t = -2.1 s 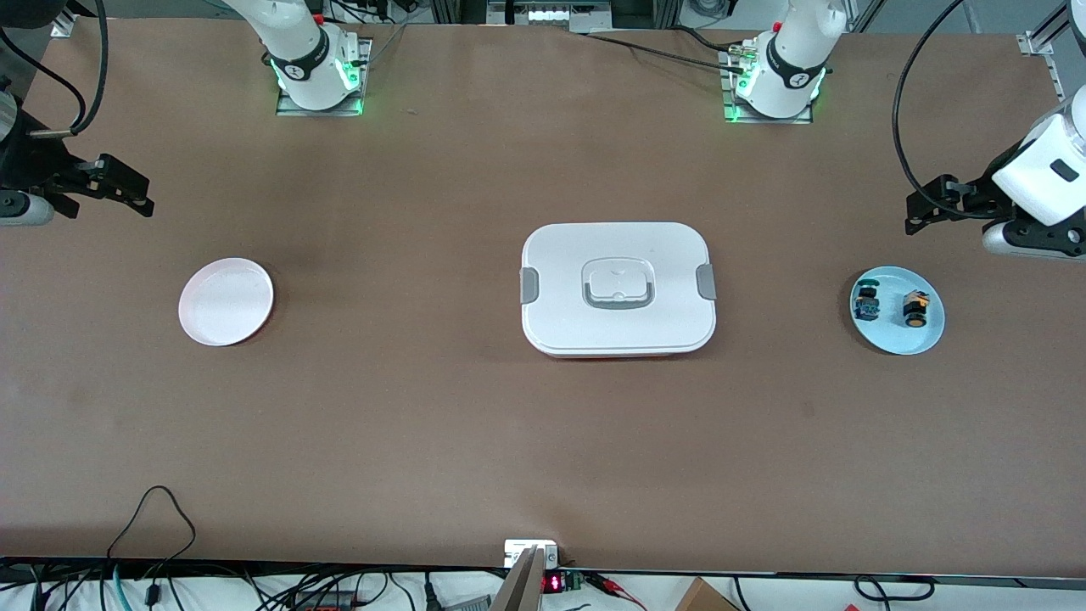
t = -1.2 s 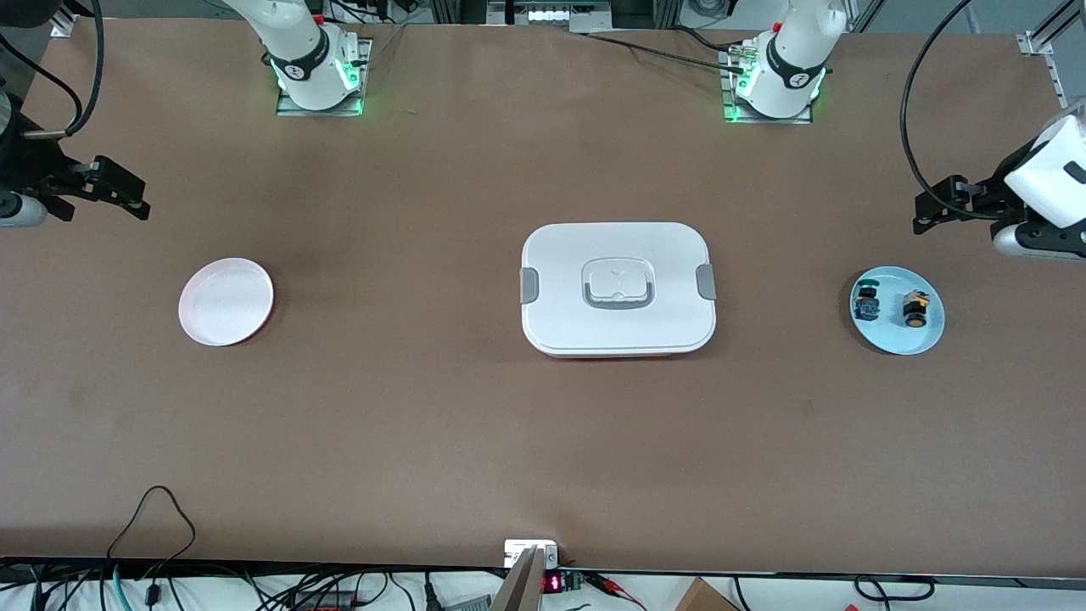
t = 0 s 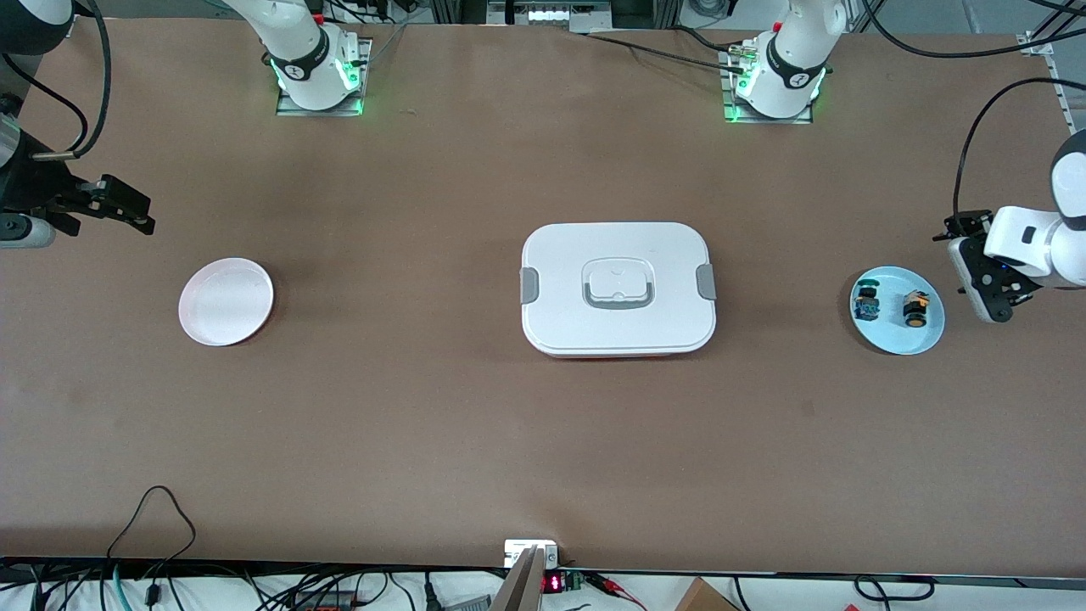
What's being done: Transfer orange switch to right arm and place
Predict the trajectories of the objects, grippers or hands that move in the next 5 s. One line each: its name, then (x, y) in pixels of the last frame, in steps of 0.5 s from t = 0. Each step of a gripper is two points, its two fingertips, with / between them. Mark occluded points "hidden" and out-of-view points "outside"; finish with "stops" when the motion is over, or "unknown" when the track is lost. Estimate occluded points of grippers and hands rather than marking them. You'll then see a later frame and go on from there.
orange switch: (916, 309) (916, 309) (916, 309) (916, 309) (916, 309) (916, 309) (916, 309) (916, 309) (916, 310) (918, 317) (857, 316)
robot's left gripper: (939, 238)/(962, 286) (948, 255)/(958, 303) (960, 268)/(957, 312) (937, 276)/(934, 315) (929, 281)/(925, 320) (923, 284)/(920, 323) (923, 288)/(921, 327) (921, 289)/(919, 328) (920, 297)/(918, 326) (922, 304)/(921, 334) (865, 302)/(861, 336)
robot's right gripper: (84, 232)/(152, 231) (86, 230)/(153, 229) (89, 217)/(155, 217) (93, 218)/(159, 217) (93, 218)/(159, 217) (93, 218)/(159, 217) (97, 221)/(162, 220) stops

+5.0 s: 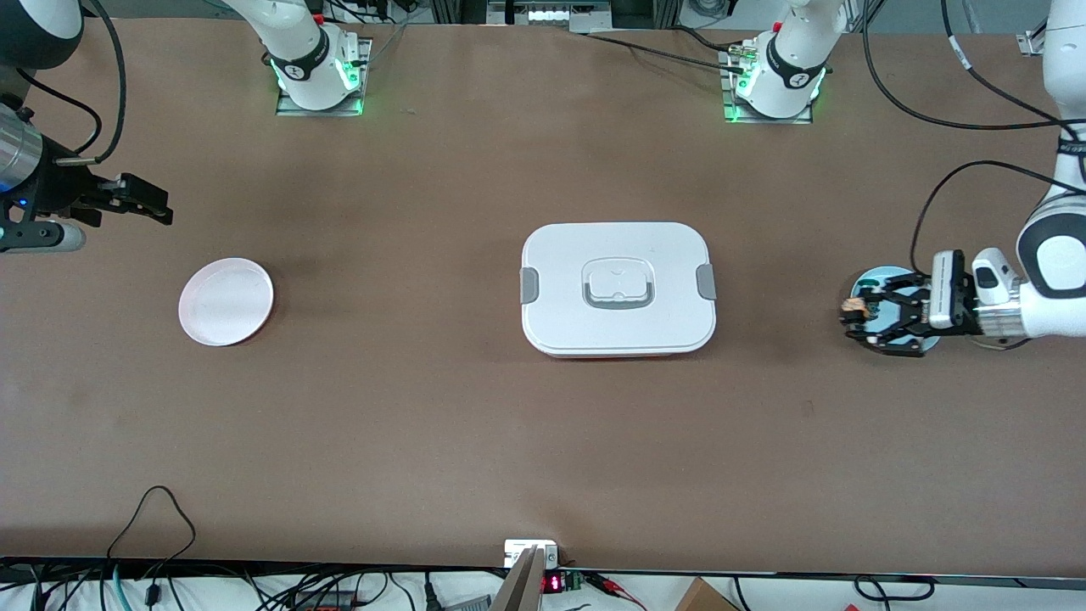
orange switch: (853, 316) (692, 290) (518, 279) (400, 244) (368, 230) stops
robot's left gripper: (858, 301)/(855, 335) (700, 268)/(689, 309) (522, 259)/(518, 307) (394, 222)/(401, 270) (365, 206)/(377, 256) stops
robot's right gripper: (107, 223)/(171, 221) (138, 230)/(196, 226) (216, 202)/(263, 190) (296, 195)/(326, 176) (334, 204)/(337, 194) (336, 206)/(326, 200) (348, 235)/(329, 237) (372, 238)/(356, 241) (385, 233)/(373, 234) (383, 224)/(370, 225) (384, 221)/(377, 222)

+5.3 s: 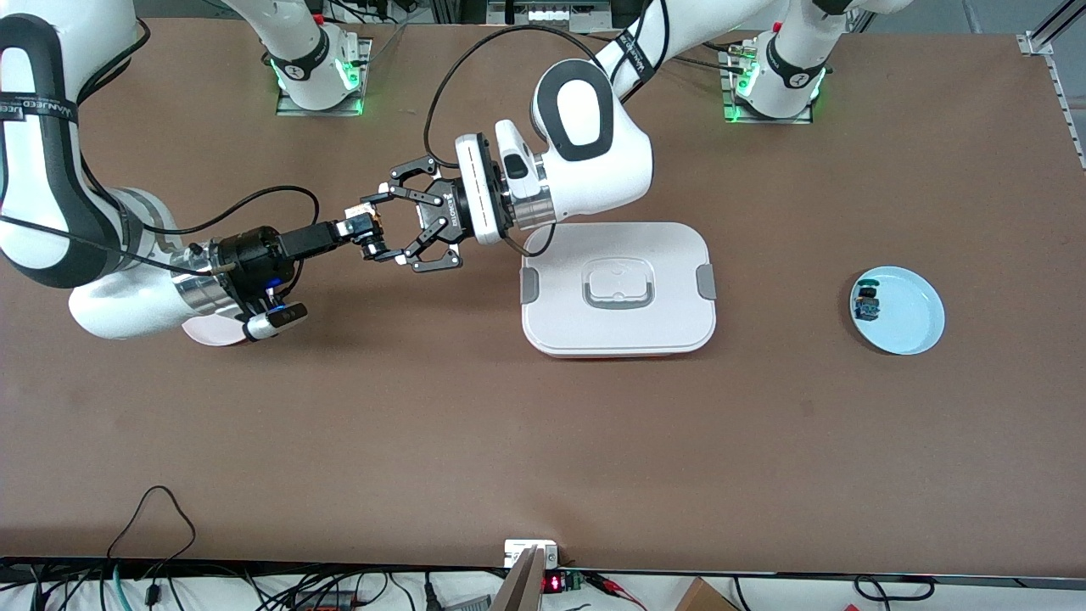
orange switch: (365, 231) (362, 232) (347, 234) (323, 237) (299, 240) (265, 247) (231, 254) (197, 261) (184, 279) (182, 289) (191, 290)
robot's left gripper: (366, 208)/(378, 258) (371, 204)/(388, 268) (427, 253)/(447, 327) (646, 336)/(662, 414) (798, 383)/(825, 451) (943, 390)/(981, 452) (1061, 380)/outside (1015, 326)/outside (931, 255)/(1009, 286) (886, 211)/(959, 238) (873, 210)/(942, 218)
robot's right gripper: (382, 221)/(376, 221) (379, 221)/(374, 221) (377, 222)/(371, 222) (347, 225)/(343, 224) (310, 233)/(313, 230) (275, 240)/(283, 237) (222, 249)/(236, 244) (193, 259)/(207, 250) (169, 283)/(181, 268) (169, 300)/(179, 282) (185, 297)/(191, 279)

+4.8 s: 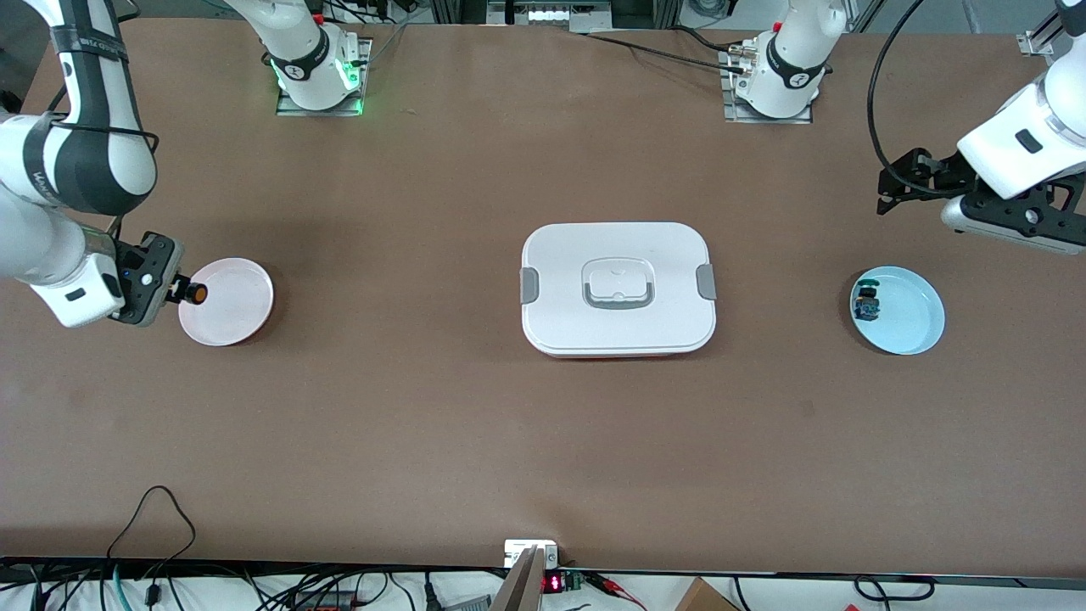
orange switch: (188, 290) (195, 289) (202, 292) (205, 292) (216, 290) (218, 293) stops
robot's left gripper: (882, 209)/(953, 226) (863, 209)/(930, 214) (871, 213)/(939, 217) (881, 217)/(949, 220) (884, 224)/(955, 228) stops
robot's right gripper: (177, 300)/(185, 282) (186, 300)/(192, 282) (193, 305)/(197, 288) (197, 305)/(200, 289) (211, 303)/(213, 287) (213, 307)/(215, 292) (214, 308)/(217, 294) (217, 309)/(219, 295) (212, 320)/(218, 285) (205, 326)/(211, 284) (170, 334)/(176, 285)

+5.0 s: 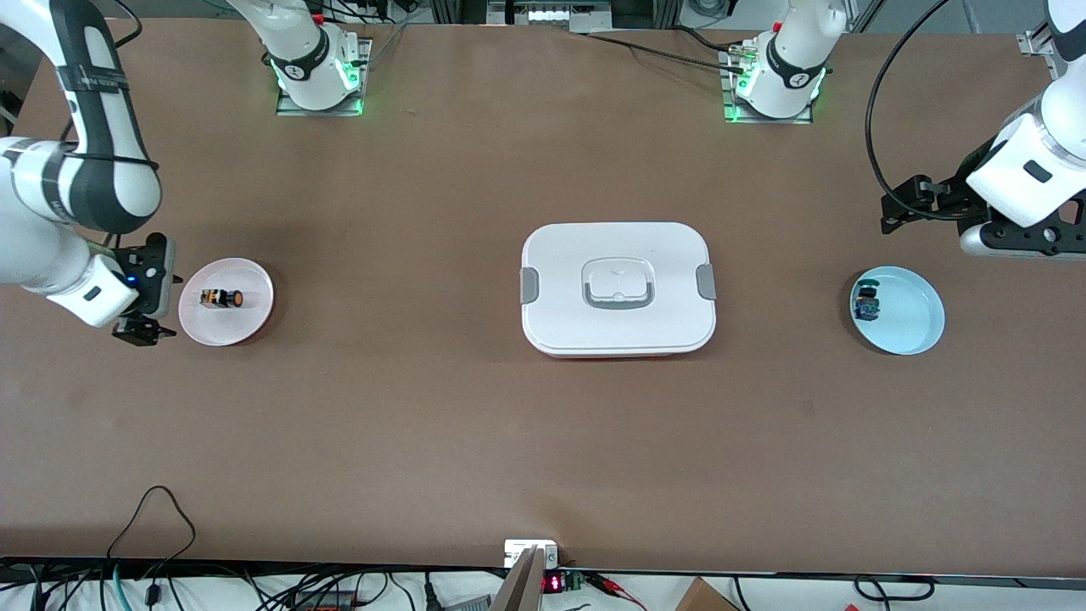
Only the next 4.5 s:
robot's right gripper: (174, 333)/(180, 285) (157, 332)/(163, 280) (133, 329)/(151, 272) (144, 323)/(181, 268) (136, 275)/(194, 245) (136, 225)/(200, 217) (95, 218)/(163, 218) (73, 206)/(139, 210) (83, 205)/(148, 208) (70, 207)/(138, 208)

